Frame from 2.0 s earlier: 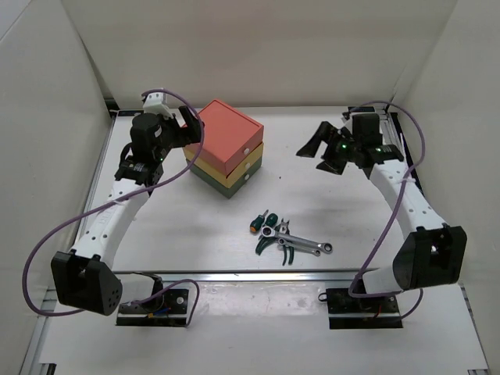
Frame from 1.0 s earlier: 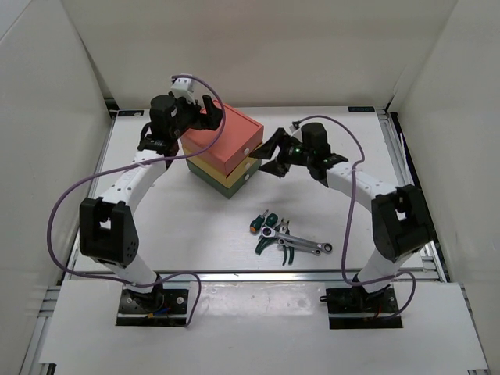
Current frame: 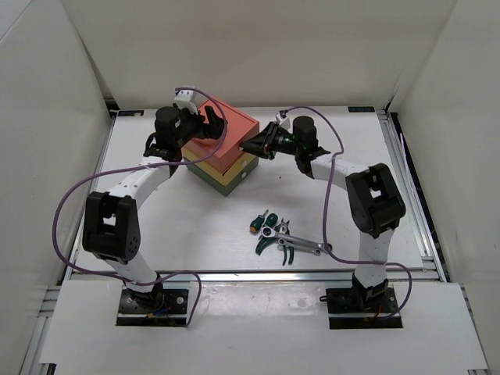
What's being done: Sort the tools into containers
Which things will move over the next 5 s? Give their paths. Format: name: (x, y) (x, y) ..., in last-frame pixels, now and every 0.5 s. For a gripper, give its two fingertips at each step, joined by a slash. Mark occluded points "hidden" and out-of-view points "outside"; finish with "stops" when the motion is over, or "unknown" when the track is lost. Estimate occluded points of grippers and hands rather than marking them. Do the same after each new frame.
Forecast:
red drawer: (223, 139) (226, 141) (227, 142) (227, 142) (225, 140) (224, 140) (227, 142) (239, 149) (245, 152) stops
robot's right gripper: (241, 146)/(242, 148) (247, 150)/(248, 153) (263, 162)/(264, 163) (251, 154)/(254, 160) (244, 146)/(246, 151) (243, 146)/(244, 149) (248, 148)/(248, 150) (265, 158)/(266, 160) (275, 169)/(275, 170) (290, 170)/(299, 173) (287, 231)/(299, 223)

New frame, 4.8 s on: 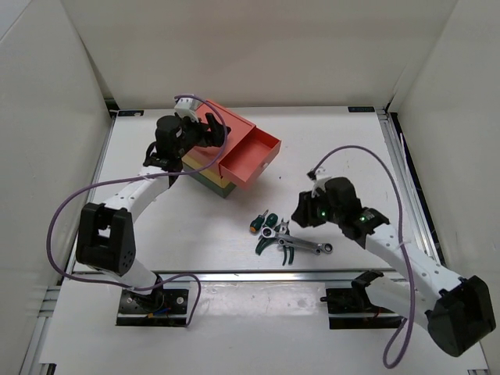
small silver wrench: (299, 247) (299, 247) hidden hidden (299, 250) (299, 250) (294, 249) (289, 242) (284, 224) hidden (252, 155)
robot's right gripper: (292, 217)/(302, 213) (283, 244)/(292, 235) (282, 250)/(288, 241) (283, 253)/(286, 248) (281, 244)/(281, 244) (278, 249)/(284, 240) (281, 248)/(285, 243) (277, 231)/(281, 226) (277, 216)/(282, 212) (260, 177)/(266, 172) (245, 142)/(251, 139)

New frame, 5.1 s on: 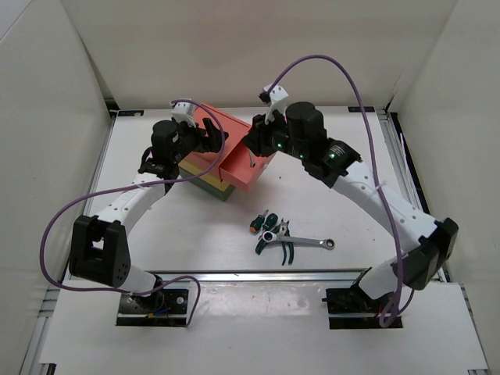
small silver wrench: (252, 155) (245, 158) (248, 158) (248, 163) stops
large silver wrench: (298, 241) (298, 241) (298, 241) (298, 241) (298, 241) (298, 241) (298, 242) (297, 246) (296, 244) (287, 217) (267, 160)
robot's right gripper: (243, 141)/(248, 137) (243, 136)/(248, 135) (246, 137)/(251, 137) (248, 117)/(269, 119) (290, 189)/(310, 181) (292, 232)/(303, 218) (292, 248)/(296, 237) (292, 247)/(293, 245) (291, 248)/(291, 248) (282, 221)/(282, 220) (262, 158)/(263, 158)

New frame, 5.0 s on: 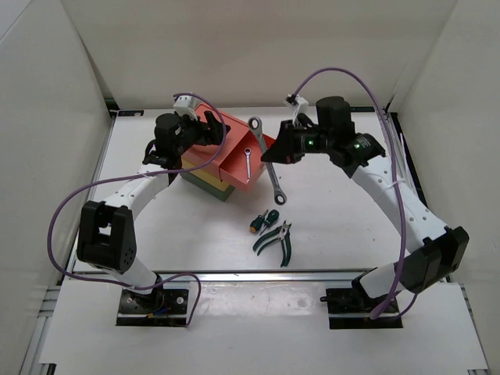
red drawer: (241, 155) (241, 155) (241, 155) (241, 155) (241, 154) (240, 153) (240, 153) (235, 151) (226, 147) (216, 143) (220, 145)
large silver wrench: (267, 160) (260, 152) (252, 153) (247, 157) (243, 161) (239, 163) (239, 163) (239, 163) hidden hidden hidden
robot's right gripper: (262, 158)/(262, 158) (249, 141)/(249, 142) (247, 150)/(247, 151) (244, 158)/(245, 159) (238, 150)/(242, 157) (240, 126)/(245, 139) (264, 145)/(274, 152) (274, 171)/(276, 172) (248, 164)/(253, 167) (233, 157)/(240, 161) (241, 155)/(244, 160)

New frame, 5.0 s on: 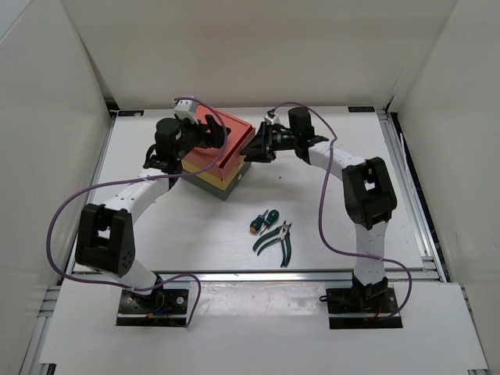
robot's right gripper: (241, 155)/(244, 160) (236, 151)/(238, 156) (245, 152)/(248, 160) (243, 157)/(246, 165) (236, 162)/(238, 166) (238, 164)/(239, 167) (257, 174)/(257, 174) (240, 166)/(242, 171) (237, 164)/(240, 170) (237, 164)/(238, 167) (247, 168)/(248, 171)

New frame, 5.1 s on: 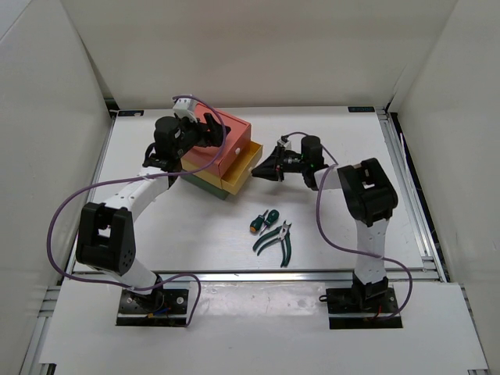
yellow drawer: (228, 162) (228, 162) (228, 162) (228, 162) (228, 162) (233, 163) (242, 166) (248, 168) stops
robot's right gripper: (253, 171)/(253, 173) (261, 171)/(263, 176) (253, 148)/(261, 154) (248, 163)/(259, 168) (244, 159)/(256, 164) (258, 168)/(258, 168) (272, 171)/(272, 171) (280, 155)/(297, 162) (292, 242)/(305, 241) (279, 241)/(290, 236) (281, 242)/(288, 239)

